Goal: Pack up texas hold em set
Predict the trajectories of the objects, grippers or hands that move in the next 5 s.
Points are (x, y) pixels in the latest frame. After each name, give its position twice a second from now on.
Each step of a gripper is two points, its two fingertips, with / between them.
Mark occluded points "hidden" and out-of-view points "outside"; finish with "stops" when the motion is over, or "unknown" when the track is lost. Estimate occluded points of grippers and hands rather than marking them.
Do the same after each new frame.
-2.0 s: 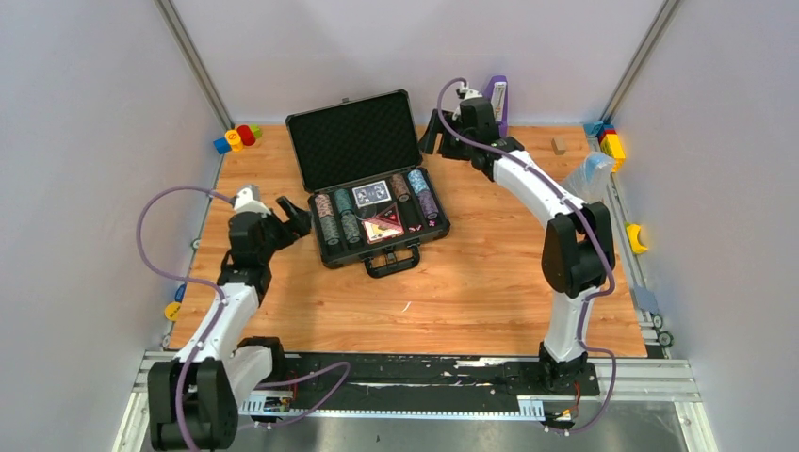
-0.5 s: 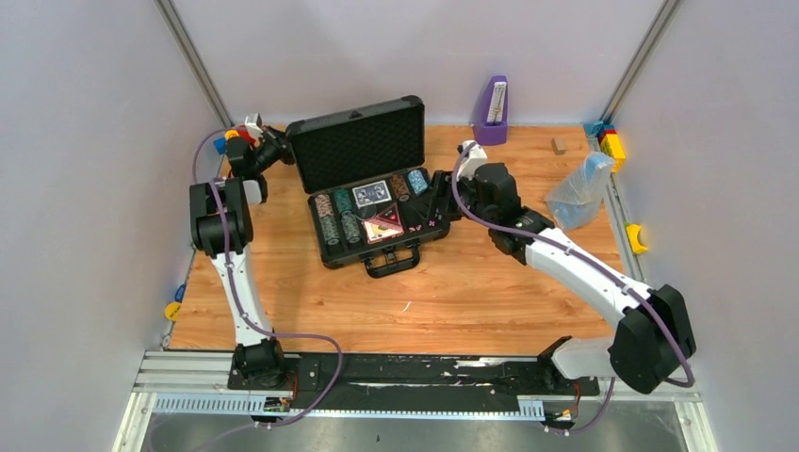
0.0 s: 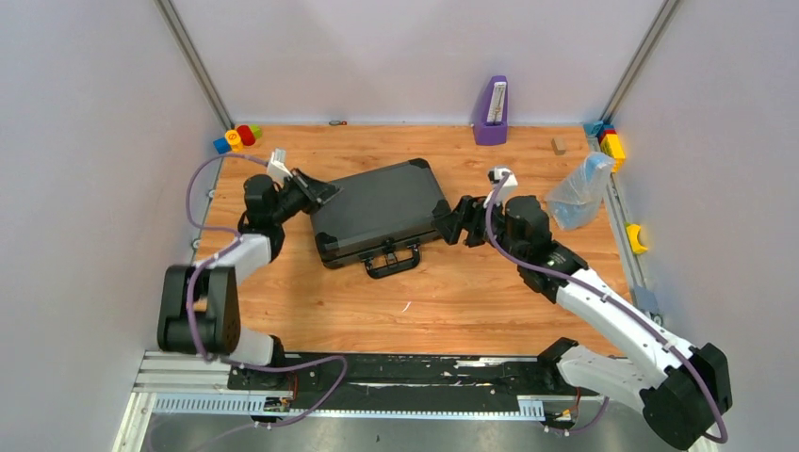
black poker set case: (378, 216) (378, 216) (378, 216) (383, 216) (393, 217) (401, 218) (405, 223) stops
robot's left gripper: (340, 186)/(340, 186) (316, 221)/(316, 221) (303, 239)/(328, 224) (315, 217)/(326, 208) (337, 183)/(348, 180) (358, 176)/(369, 176) (336, 185)/(365, 185) (323, 219)/(351, 219) (326, 259)/(352, 255) (363, 288)/(376, 284) (369, 287)/(380, 280)
robot's right gripper: (433, 222)/(453, 219) (420, 251)/(447, 252) (431, 189)/(461, 196) (424, 201)/(442, 209) (427, 234)/(446, 241) (431, 260)/(451, 264) (446, 221)/(478, 226) (418, 233)/(442, 231) (426, 242)/(427, 242) stops

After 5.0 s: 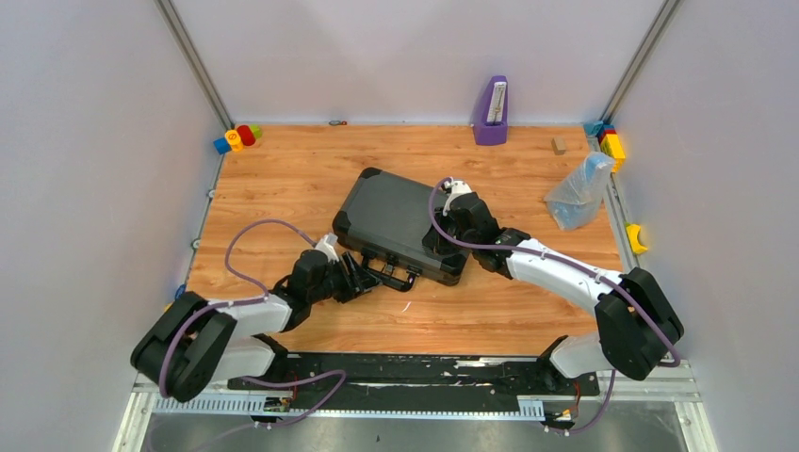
robot's left gripper: (370, 287)/(381, 281) (386, 282)/(388, 281) (389, 267)/(391, 266) (390, 262)/(394, 260) (391, 262)/(392, 261) (391, 257)/(391, 257) (388, 257)/(389, 256) (374, 262)/(374, 262) (375, 270)/(375, 270) (350, 249)/(350, 249) (354, 257)/(354, 257)

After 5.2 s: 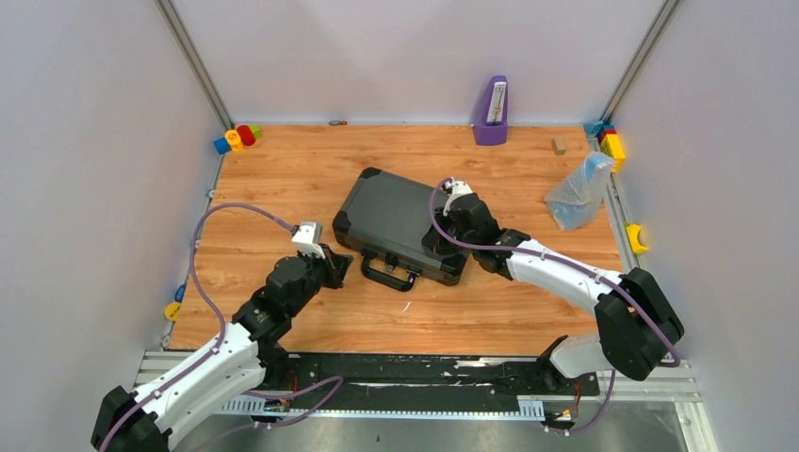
robot's left gripper: (352, 256)/(352, 256) (364, 263)/(364, 263) (384, 283)/(384, 283) (388, 271)/(388, 271) (392, 268)/(392, 268) (394, 267)/(394, 267) (392, 271)/(392, 271) (394, 271)/(394, 271) (382, 269)/(382, 269) stops

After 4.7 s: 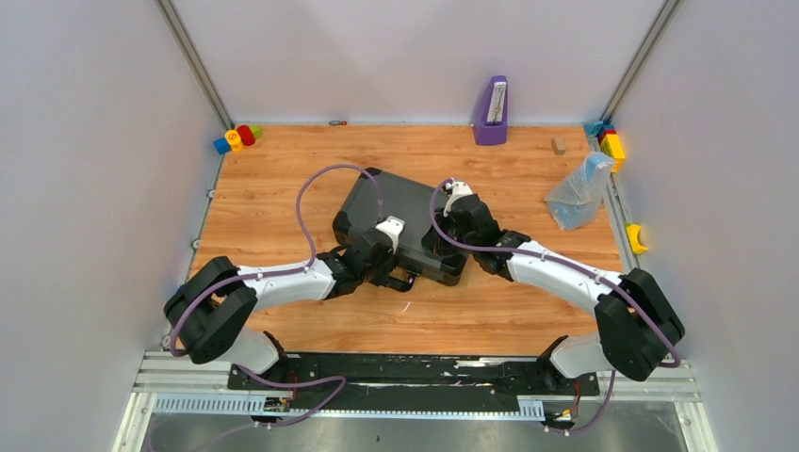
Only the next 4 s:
robot's left gripper: (387, 269)/(387, 269) (387, 268)/(387, 268) (387, 266)/(387, 266) (362, 253)/(371, 257) (303, 216)/(339, 216) (260, 223)/(295, 219) (258, 216)/(292, 212) stops
robot's right gripper: (423, 242)/(424, 242) (423, 242)/(424, 242) (425, 243)/(426, 243) (443, 244)/(448, 244) (471, 206)/(510, 207) (524, 217)/(563, 224) (529, 221)/(564, 228) stops

